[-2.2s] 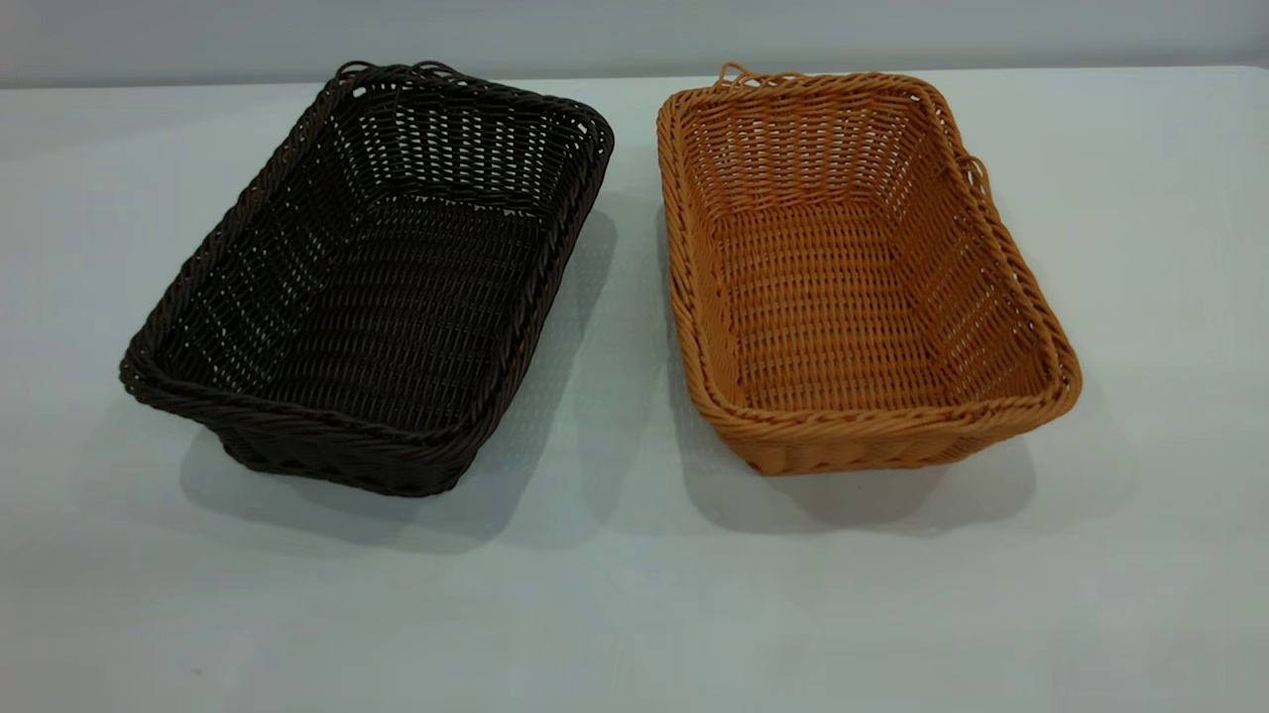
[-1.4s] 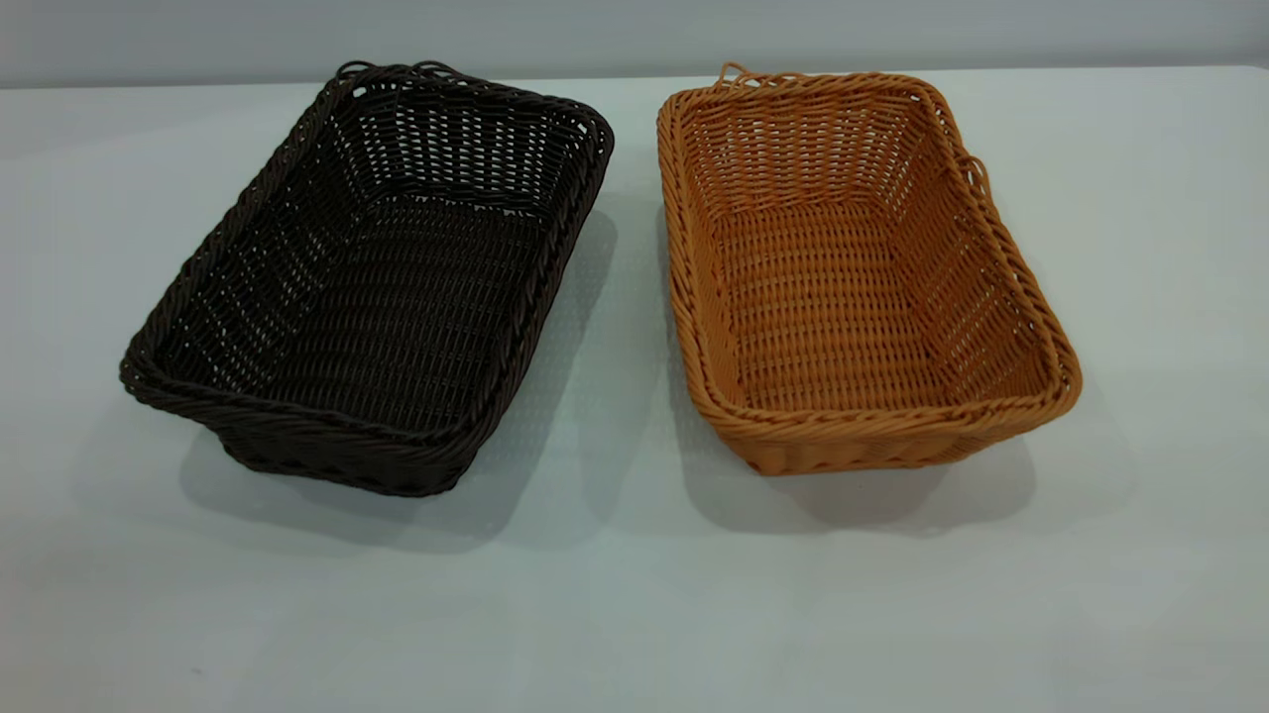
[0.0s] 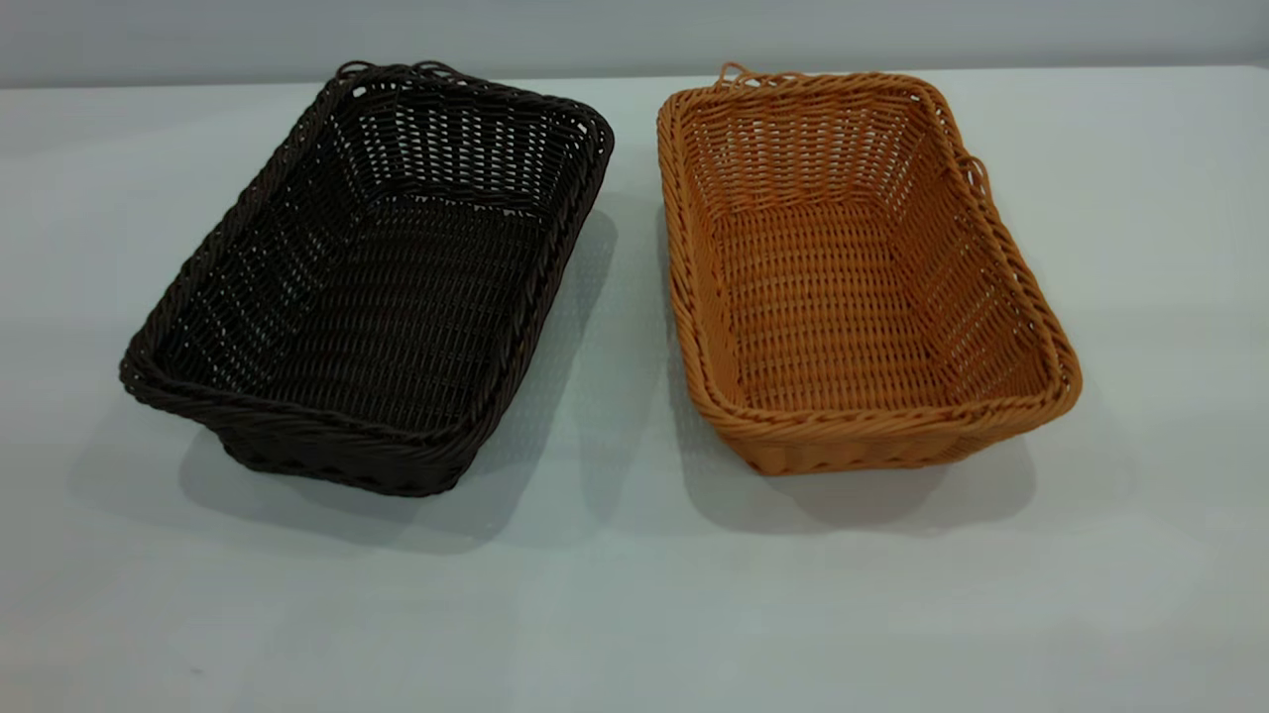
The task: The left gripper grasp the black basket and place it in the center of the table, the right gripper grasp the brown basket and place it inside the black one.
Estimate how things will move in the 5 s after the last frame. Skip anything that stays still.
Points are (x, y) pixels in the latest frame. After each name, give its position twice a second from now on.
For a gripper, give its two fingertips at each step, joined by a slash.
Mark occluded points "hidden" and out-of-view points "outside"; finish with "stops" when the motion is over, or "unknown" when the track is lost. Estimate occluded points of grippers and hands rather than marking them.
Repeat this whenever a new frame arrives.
black wicker basket: (375, 279) (375, 279) (375, 279) (375, 279) (375, 279) (375, 279) (375, 279) (368, 287) (431, 303) (533, 325) (578, 327)
brown wicker basket: (855, 273) (855, 273) (855, 273) (855, 273) (877, 260) (884, 255) (884, 255) (890, 235) (947, 97) (969, 21) (963, 16)
robot's left gripper: outside outside outside outside outside/(17, 122) (78, 144)/(159, 130) (244, 222)/(309, 220) (284, 268)/(294, 268) (347, 248)/(354, 252) (581, 239)/(581, 248) (625, 231)/(625, 254)
robot's right gripper: outside outside (938, 238)/(996, 355) (794, 393)/(839, 488) (808, 430)/(847, 511) (815, 432)/(852, 512) (815, 434)/(850, 510) (822, 448)/(837, 480) (930, 160)/(941, 189) (995, 97)/(1010, 126) (994, 102)/(1010, 131)

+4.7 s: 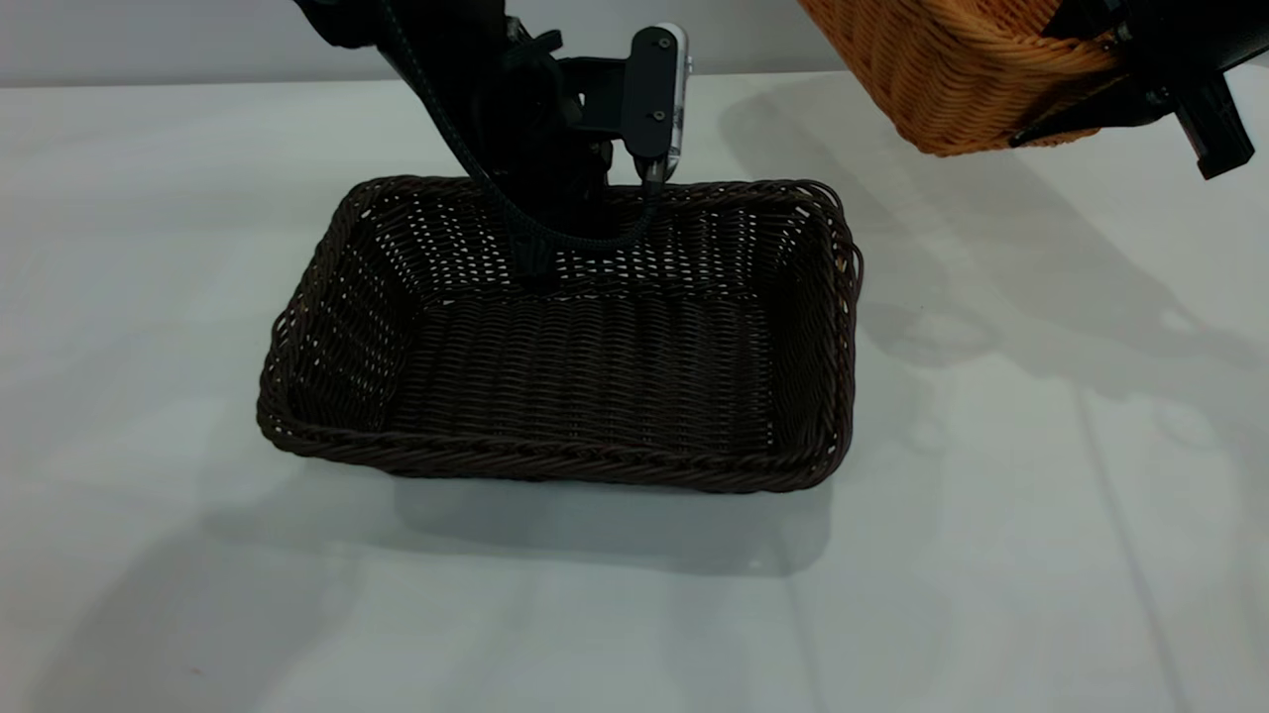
black wicker basket: (569, 333) (583, 324) (589, 321) stops
brown wicker basket: (962, 24) (964, 11) (1007, 4) (740, 42) (609, 136) (579, 217) (592, 254) (591, 260) stops
robot's left gripper: (611, 246)/(610, 255) (631, 206)/(633, 251) outside/(578, 43) outside outside outside outside outside outside outside outside
robot's right gripper: (994, 100)/(1009, 129) (995, 82)/(1011, 111) outside (921, 81)/(950, 95) (791, 256)/(819, 261) (806, 265)/(833, 267) (807, 292)/(835, 293) (753, 300)/(835, 305) (845, 306)/(927, 297) outside outside

